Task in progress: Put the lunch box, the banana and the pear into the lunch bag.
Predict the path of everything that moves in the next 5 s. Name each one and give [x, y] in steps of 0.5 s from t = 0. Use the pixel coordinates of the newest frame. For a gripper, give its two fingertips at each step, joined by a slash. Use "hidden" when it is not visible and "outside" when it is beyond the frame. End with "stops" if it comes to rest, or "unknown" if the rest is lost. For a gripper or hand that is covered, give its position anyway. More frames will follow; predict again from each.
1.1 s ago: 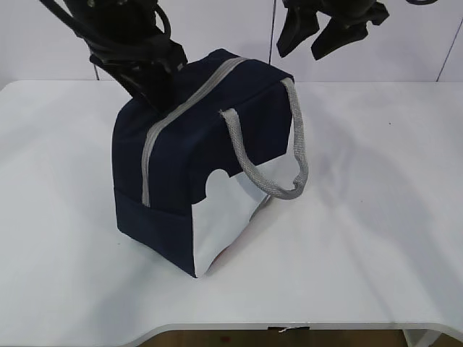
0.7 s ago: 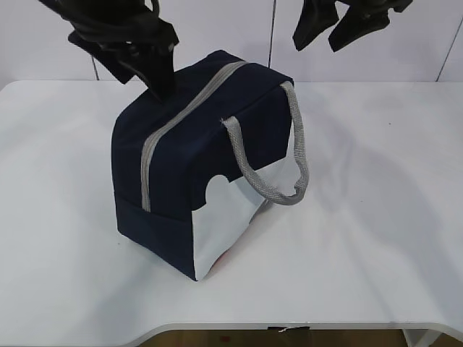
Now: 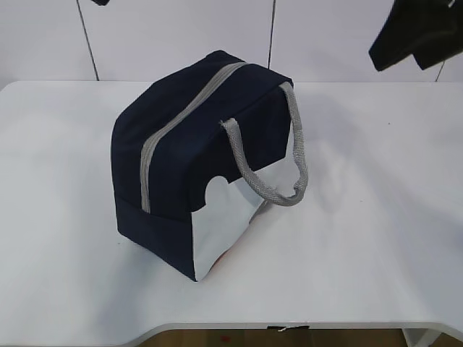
robot's right gripper: [376, 59]/[415, 58] [448, 135]/outside outside outside stops

